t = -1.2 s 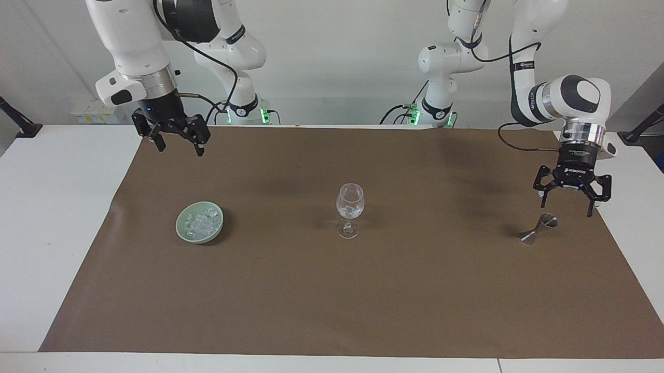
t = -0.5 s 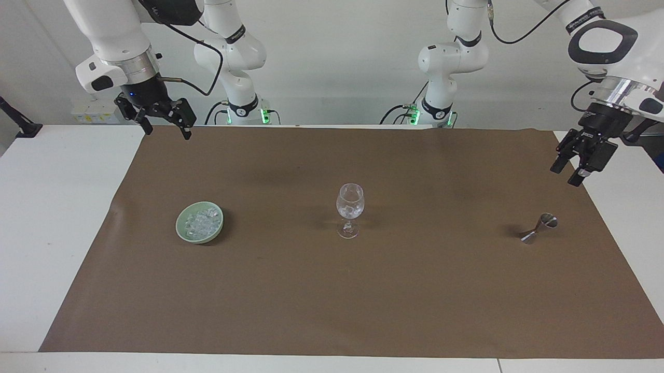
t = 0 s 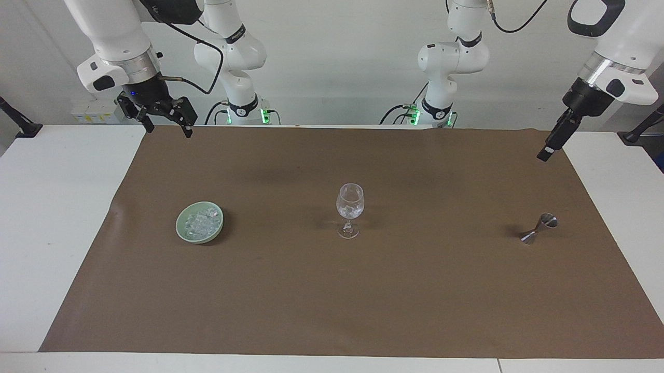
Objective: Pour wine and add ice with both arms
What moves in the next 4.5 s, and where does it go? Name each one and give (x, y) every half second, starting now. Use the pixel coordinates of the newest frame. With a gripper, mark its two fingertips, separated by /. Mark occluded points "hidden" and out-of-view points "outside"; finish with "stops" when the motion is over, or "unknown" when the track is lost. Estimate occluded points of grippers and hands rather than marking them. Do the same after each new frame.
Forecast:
robot's left gripper: (544, 159)/(550, 144) (541, 145)/(553, 130) (534, 144)/(551, 129) (538, 144)/(556, 129) (530, 150)/(550, 134) (533, 149)/(554, 133) (533, 147)/(559, 135) (527, 143)/(559, 136) (523, 142)/(556, 137) (526, 137)/(559, 132)

